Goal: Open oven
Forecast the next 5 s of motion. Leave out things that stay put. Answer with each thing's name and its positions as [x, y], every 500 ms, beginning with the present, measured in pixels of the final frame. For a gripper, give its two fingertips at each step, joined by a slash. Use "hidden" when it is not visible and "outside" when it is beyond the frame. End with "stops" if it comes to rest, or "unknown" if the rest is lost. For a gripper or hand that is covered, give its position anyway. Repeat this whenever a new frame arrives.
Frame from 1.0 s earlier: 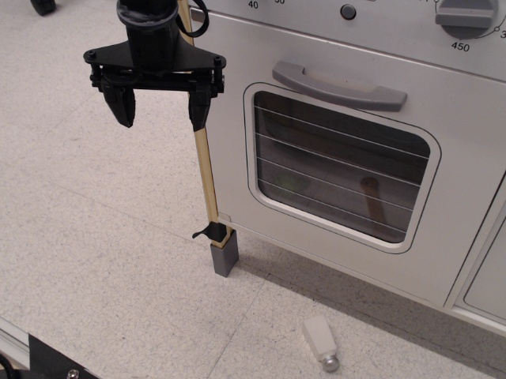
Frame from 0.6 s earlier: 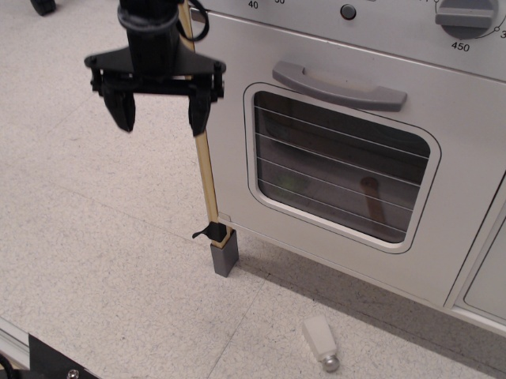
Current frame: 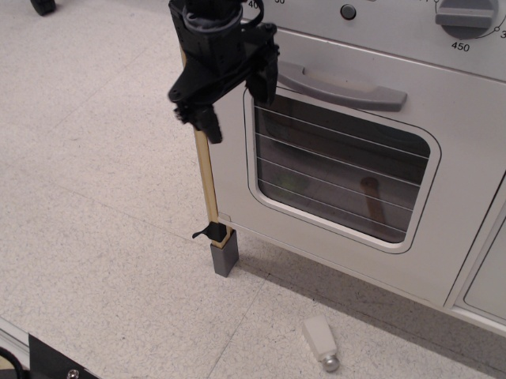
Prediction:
white oven door with window: [340, 160] [340, 160] [340, 160] [335, 168] [312, 195] [317, 190] [330, 174] [330, 175] [329, 178] [289, 205] [190, 229]
black robot gripper: [216, 143]/[267, 103] [289, 123]/[330, 76] [301, 128]/[335, 80] [297, 139]/[334, 94] [258, 165]/[304, 116] [230, 153]/[283, 108] [306, 107]/[357, 54] [359, 117]/[392, 71] [364, 140]/[398, 88] [280, 176]/[338, 120] [122, 176]/[195, 162]

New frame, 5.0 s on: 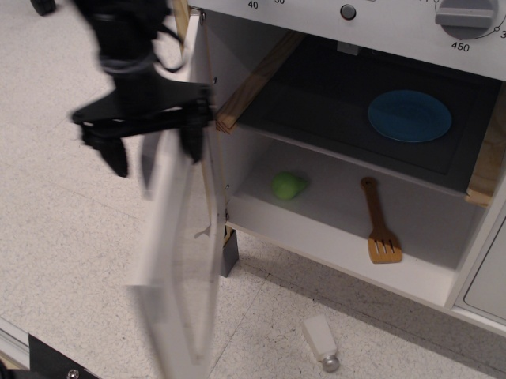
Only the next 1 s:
white oven door with window: [190, 229] [144, 222] [135, 221]
black robot gripper: [122, 176]/[195, 162] [70, 146]/[132, 150] [29, 106]/[96, 108]

